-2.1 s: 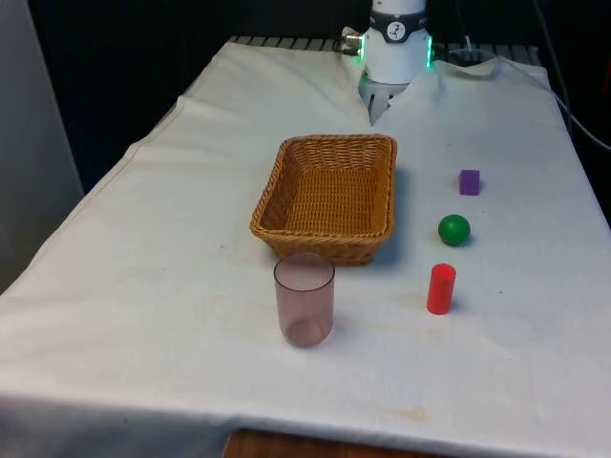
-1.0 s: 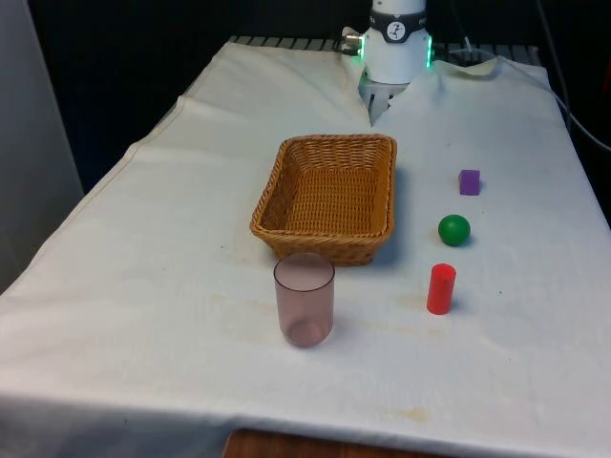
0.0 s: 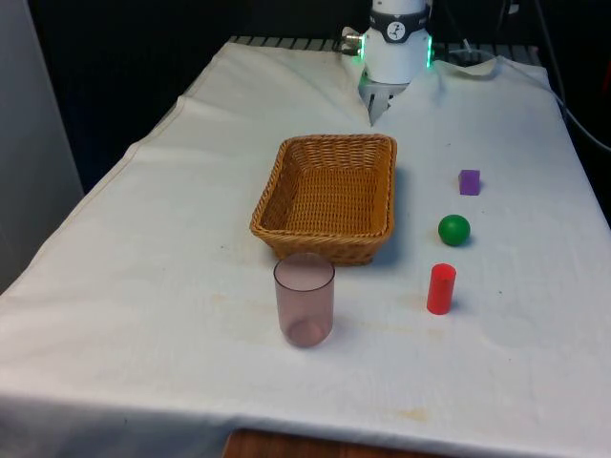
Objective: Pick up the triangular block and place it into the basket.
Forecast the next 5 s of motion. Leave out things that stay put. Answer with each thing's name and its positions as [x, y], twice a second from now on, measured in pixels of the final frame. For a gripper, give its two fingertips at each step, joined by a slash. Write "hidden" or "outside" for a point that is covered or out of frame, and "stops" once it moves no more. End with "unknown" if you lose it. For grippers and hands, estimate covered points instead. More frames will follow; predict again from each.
black two-finger gripper: [427, 25]/[496, 33] [430, 41]/[498, 47] [448, 68]/[514, 73] [455, 105]/[519, 110] [449, 125]/[512, 129] [443, 145]/[504, 149] [437, 165]/[496, 169] [444, 167]/[503, 172] [450, 170]/[505, 175] [456, 176]/[495, 179] [465, 171]/[489, 174]

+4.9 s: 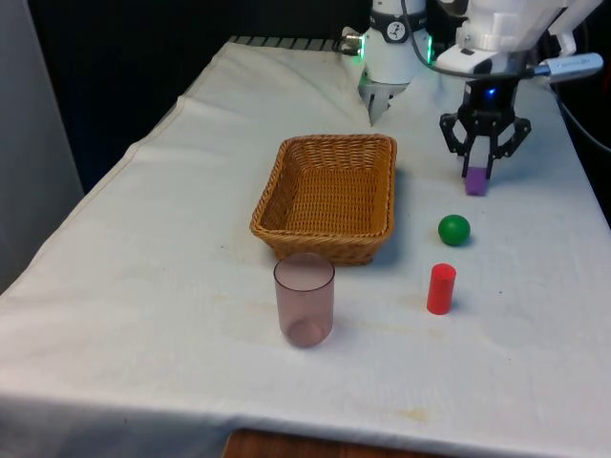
purple triangular block: [475, 181] [479, 157] [478, 137] [454, 132] [425, 126] [391, 128] [355, 147] [323, 178] [316, 194] [327, 206] [334, 211]
black two-finger gripper: [464, 176]/[488, 178] [467, 154]/[492, 156] [466, 135]/[492, 137] [442, 128]/[468, 132] [413, 121]/[438, 127] [378, 122]/[403, 130] [343, 141]/[367, 150] [313, 171]/[336, 181] [303, 186]/[330, 196] [294, 186]/[341, 198] [292, 168]/[353, 181]

